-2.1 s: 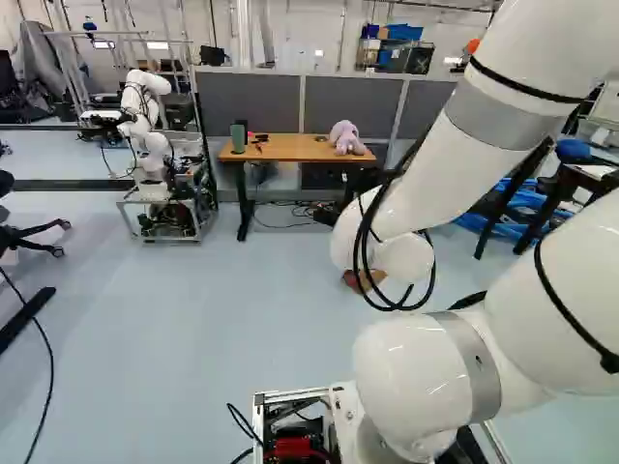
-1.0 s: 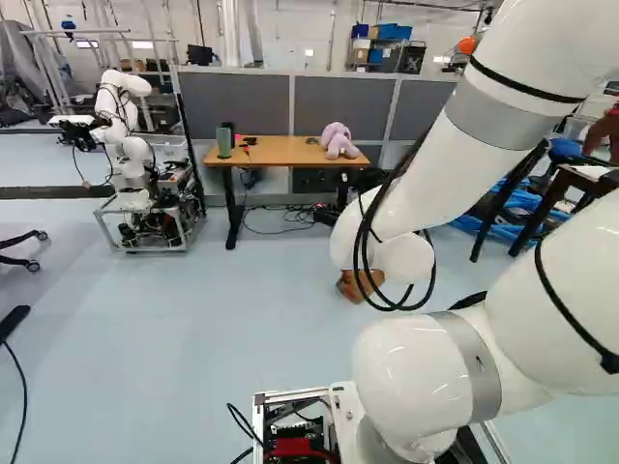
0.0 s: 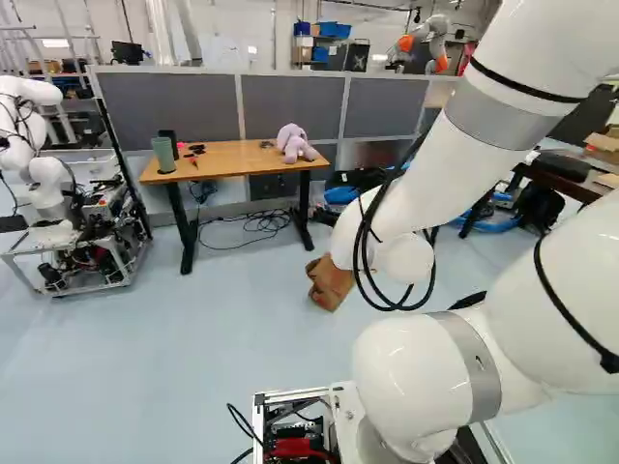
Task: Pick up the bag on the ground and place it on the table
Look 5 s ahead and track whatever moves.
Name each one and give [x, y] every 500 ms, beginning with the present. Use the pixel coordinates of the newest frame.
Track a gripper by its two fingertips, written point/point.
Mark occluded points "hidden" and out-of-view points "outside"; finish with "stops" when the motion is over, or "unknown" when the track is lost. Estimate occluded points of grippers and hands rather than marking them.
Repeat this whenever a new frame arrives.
brown paper bag: [330, 279] [322, 283] [324, 290] [325, 299] [320, 306] [316, 311] stops
robot's right gripper: [320, 208]/[362, 207] [320, 208]/[362, 207] [320, 208]/[362, 207] [320, 208]/[362, 207] [320, 208]/[362, 207] [319, 207]/[361, 206] [317, 206]/[358, 204] [314, 210]/[354, 208] [311, 218]/[349, 216] [309, 227]/[346, 225] [308, 237]/[343, 234]

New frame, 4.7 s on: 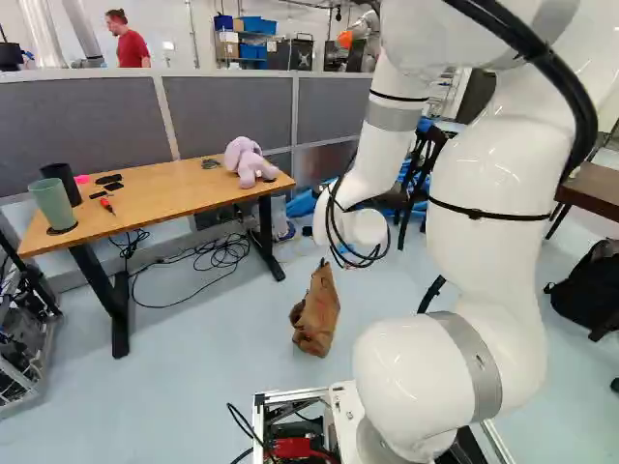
robot's right gripper: [309, 231]/[344, 229] [307, 240]/[341, 238] [304, 246]/[337, 243] [303, 249]/[333, 247] [304, 256]/[334, 256] [305, 264]/[335, 266] [304, 268]/[333, 270] [300, 270]/[329, 272] [299, 274]/[327, 276] [300, 277]/[327, 284] [300, 284]/[326, 294]

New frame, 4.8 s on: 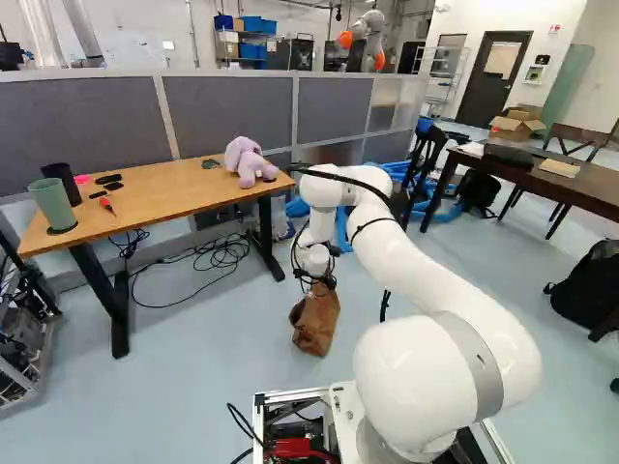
brown paper bag: [316, 311] [316, 312] [316, 312] [312, 313] [310, 312] [309, 310] [308, 307] [306, 304] [305, 300] [305, 295] [306, 290]
robot's right gripper: [300, 280]/[326, 290] [300, 291]/[326, 300] [300, 295]/[325, 304] [308, 300]/[316, 303] [312, 300]/[312, 300] [312, 296]/[313, 296] [312, 292]/[313, 293] [311, 287]/[312, 288] [310, 282]/[311, 283] [310, 277]/[311, 277] [311, 272]/[312, 272]

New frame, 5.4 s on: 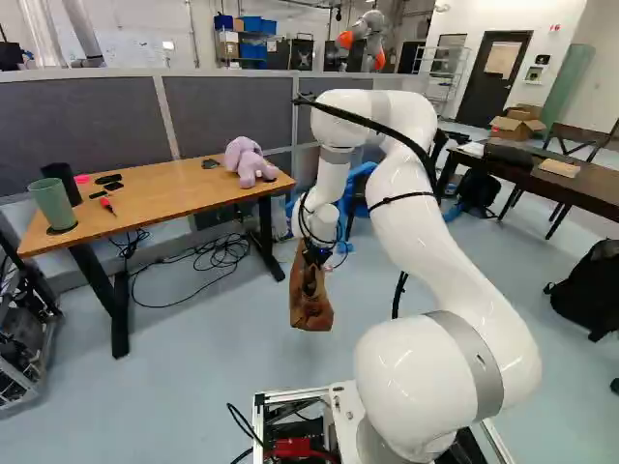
brown paper bag: [309, 289] [312, 290] [315, 291] [317, 289] [317, 281] [318, 273] [319, 267] [320, 260] [321, 253] [322, 246] [324, 241]
robot's right gripper: [312, 272]/[313, 272] [314, 274]/[315, 274] [317, 275]/[318, 275] [318, 271]/[319, 271] [319, 264]/[320, 264] [319, 256]/[321, 256] [320, 250]/[322, 250] [322, 243]/[323, 243] [323, 236]/[324, 236] [324, 230]/[326, 230] [326, 223]/[327, 223]

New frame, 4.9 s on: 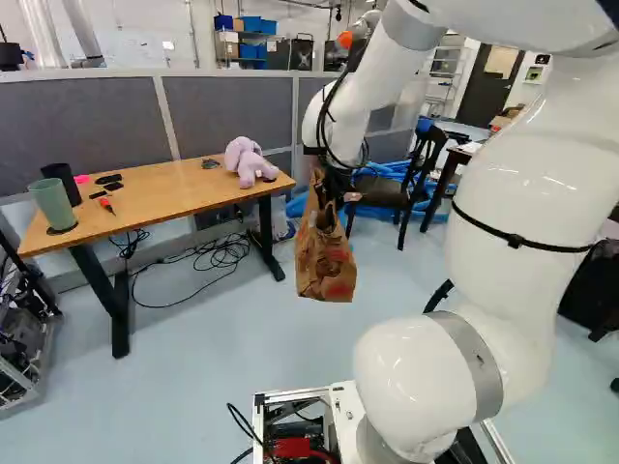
brown paper bag: [324, 242] [326, 237] [330, 234] [335, 232] [339, 226] [342, 217] [345, 206] [348, 194] [350, 186] stops
robot's right gripper: [326, 224]/[327, 224] [327, 218]/[329, 218] [330, 212]/[332, 212] [334, 209]/[336, 209] [338, 202]/[339, 202] [340, 191]/[342, 191] [343, 180]/[344, 180] [345, 169]/[347, 169] [347, 158]/[348, 158] stops

